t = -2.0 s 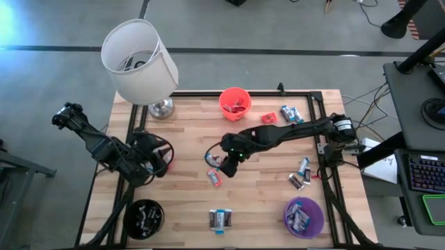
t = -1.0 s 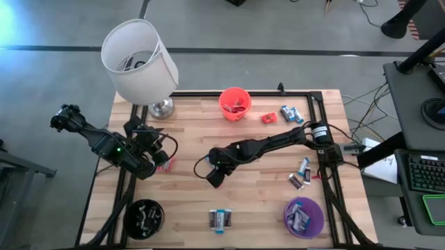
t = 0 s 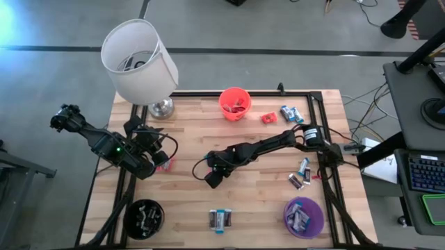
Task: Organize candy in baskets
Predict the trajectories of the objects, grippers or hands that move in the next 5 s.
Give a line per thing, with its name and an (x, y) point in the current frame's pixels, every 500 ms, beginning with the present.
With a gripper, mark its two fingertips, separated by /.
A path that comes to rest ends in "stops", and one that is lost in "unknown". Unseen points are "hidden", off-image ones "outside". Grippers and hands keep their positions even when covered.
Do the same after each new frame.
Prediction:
red wrapped candy bar: hidden hidden hidden (222, 182) (222, 182) (222, 181) (222, 180) (221, 178) (221, 177) (223, 172) (227, 148)
robot's right gripper: (214, 181)/(219, 177) (216, 180)/(218, 178) (217, 179)/(218, 178) (213, 174)/(213, 174) (221, 175)/(223, 172) (220, 178)/(224, 174) (219, 183)/(223, 178) (221, 184)/(226, 180) (223, 182)/(223, 182) (226, 179)/(227, 179) (228, 159)/(228, 159)

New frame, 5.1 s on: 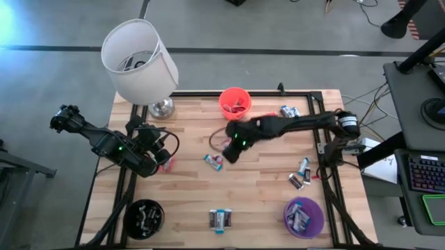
red wrapped candy bar: (227, 142) hidden (234, 101) (234, 100) (233, 99) (233, 99) hidden hidden (237, 105) stops
robot's left gripper: (166, 128)/(170, 133) (167, 129)/(170, 133) (167, 127)/(170, 131) (167, 126)/(170, 130) (168, 124)/(172, 128) (171, 123)/(175, 127) (171, 123)/(175, 127) stops
robot's right gripper: (229, 150)/(230, 150) (235, 118)/(236, 118) (234, 97)/(234, 97) (234, 101)/(234, 100) (234, 101)/(234, 101) (233, 99)/(234, 99) (231, 103)/(233, 102) (241, 97)/(244, 95) (274, 99)/(278, 97) (282, 108)/(286, 106) (281, 112)/(286, 110)

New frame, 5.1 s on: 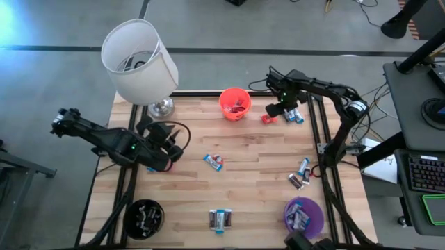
dark brown candy bar: (286, 115) hidden hidden hidden hidden hidden (257, 120) (249, 124) (241, 132) (236, 140) (234, 146)
robot's left gripper: (176, 126)/(179, 130) (177, 126)/(180, 130) (177, 126)/(181, 130) (177, 126)/(181, 130) (176, 124)/(180, 127) (178, 119)/(182, 122) (182, 119)/(187, 123) (206, 135)/(210, 138) (223, 140)/(226, 144) (230, 142)/(233, 146) (231, 141)/(233, 146)
robot's right gripper: (282, 114)/(286, 112) (284, 120)/(288, 118) (283, 120)/(288, 119) (285, 121)/(286, 121) (284, 119)/(285, 119) (277, 116)/(278, 116) (262, 124)/(262, 124) (249, 131)/(249, 130) (241, 140)/(241, 139) (236, 146)/(236, 146) (234, 152)/(234, 152)

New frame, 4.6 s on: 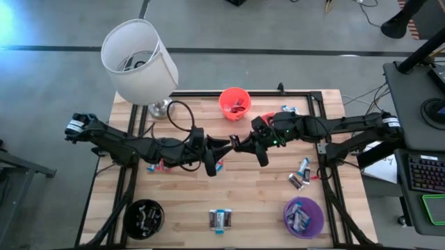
dark brown candy bar: (235, 142) (234, 147) (233, 150) (233, 149) (232, 150) (232, 150) (228, 154) (205, 178) (175, 206) hidden hidden
robot's left gripper: (231, 142)/(233, 147) (231, 140)/(233, 145) (232, 142)/(234, 147) (233, 144)/(235, 149) (234, 146)/(234, 147) (234, 146)/(234, 147) (233, 147)/(233, 148) (209, 173)/(209, 173) (180, 203)/(180, 204) (153, 221)/(154, 222) (145, 215)/(146, 216)
robot's right gripper: (235, 148)/(235, 148) (233, 154)/(233, 154) (232, 157)/(232, 157) (231, 155)/(231, 155) (231, 157)/(231, 157) (231, 157)/(231, 157) (232, 158)/(231, 153) (241, 164)/(240, 159) stops

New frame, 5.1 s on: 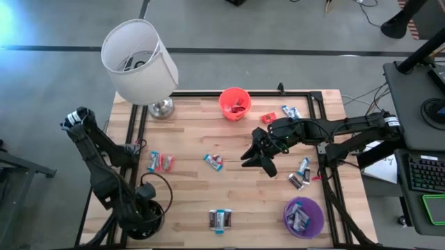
red wrapped candy bar: (168, 163) (168, 163) (168, 163) (168, 163) (168, 163) hidden hidden hidden (188, 170) (200, 177) (215, 187)
robot's left gripper: (145, 215)/(146, 217) (146, 201)/(152, 203) (160, 169)/(165, 172) (161, 162)/(166, 165) (165, 163)/(170, 166) (166, 162)/(171, 165) (164, 165)/(169, 168) (170, 167)/(170, 167) (183, 177)/(183, 177) (198, 183)/(198, 183) (210, 194)/(210, 194)
robot's right gripper: (242, 165)/(241, 160) (242, 165)/(241, 160) (242, 165)/(241, 160) (242, 165)/(241, 160) (242, 165)/(241, 160) (242, 165)/(241, 160) (242, 165)/(241, 160) (242, 165)/(241, 160) (242, 165)/(241, 160) (239, 169)/(238, 162) (228, 181)/(224, 172)

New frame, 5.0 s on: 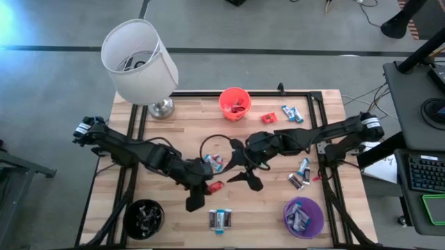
red wrapped candy bar: (215, 187) (216, 190) (217, 188) (217, 188) (218, 187) (221, 169) (225, 150) (229, 134) (233, 118) (236, 108) (236, 108)
robot's left gripper: (210, 194)/(210, 194) (211, 195)/(211, 195) (212, 193)/(212, 193) (213, 192)/(213, 192) (213, 191)/(213, 192) (199, 183)/(200, 190) (185, 171)/(186, 178) (175, 156)/(175, 163) (171, 144)/(171, 151) (162, 143)/(164, 150) (165, 139)/(166, 146)
robot's right gripper: (228, 181)/(224, 172) (228, 192)/(224, 183) (225, 193)/(222, 185) (224, 190)/(223, 189) (224, 190)/(224, 189) (230, 187)/(230, 186) (231, 161)/(231, 160) (232, 125)/(233, 124) (237, 100)/(237, 100) (238, 98)/(239, 98) (239, 100)/(242, 99)

